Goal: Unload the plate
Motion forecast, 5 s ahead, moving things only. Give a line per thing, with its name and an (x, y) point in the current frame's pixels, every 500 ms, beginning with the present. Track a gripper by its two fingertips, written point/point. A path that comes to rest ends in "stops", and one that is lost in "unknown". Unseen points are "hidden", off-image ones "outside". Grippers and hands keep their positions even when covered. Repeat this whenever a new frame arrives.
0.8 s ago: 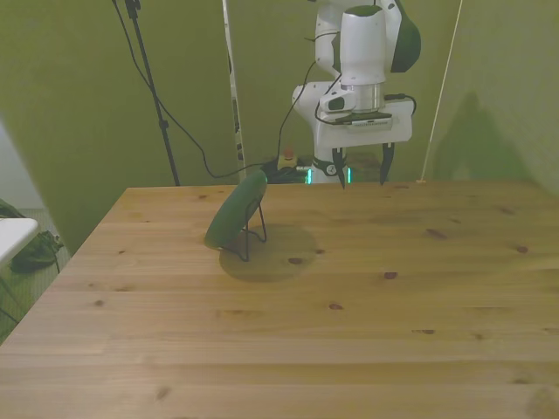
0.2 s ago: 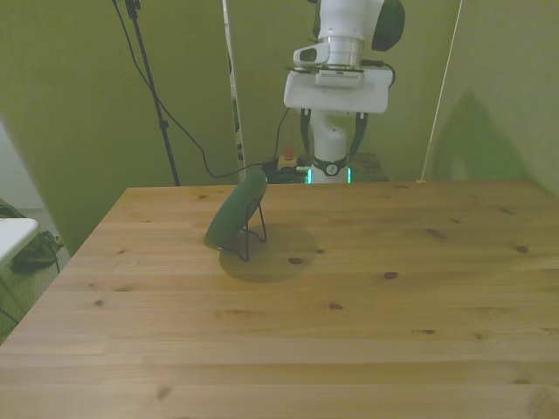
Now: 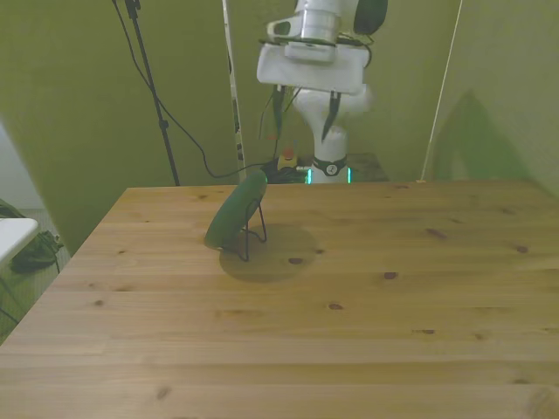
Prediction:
green plate: (236, 209) (236, 209) (236, 209) (236, 209) (236, 209) (236, 209) (244, 213) (240, 212) (228, 208) (211, 191) (200, 173)
black wire plate stand: (239, 233) (239, 233) (239, 233) (239, 233) (239, 233) (239, 233) (244, 234) (237, 232) (227, 231) stops
gripper: (288, 138)/(327, 144) (220, 118)/(255, 125) (217, 133)/(254, 134) (220, 155)/(259, 150) (224, 179)/(262, 170) (241, 195)/(281, 185) (262, 187)/(284, 180) (262, 182)/(270, 180) (255, 178)/(255, 178) (242, 166)/(242, 166) (236, 135)/(236, 135)

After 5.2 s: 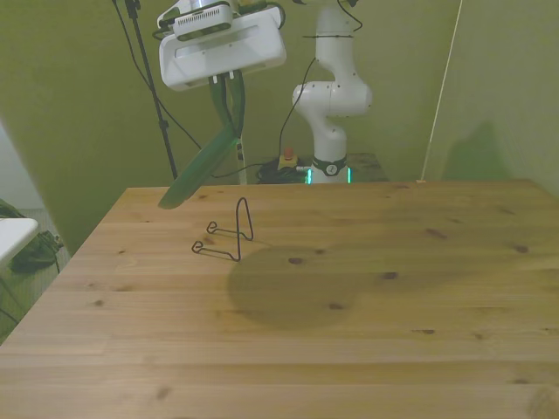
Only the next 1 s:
green plate: (198, 168) (215, 253) (224, 311)
gripper: (235, 133)/(235, 133) (246, 202)/(246, 202) (272, 312)/(272, 312)

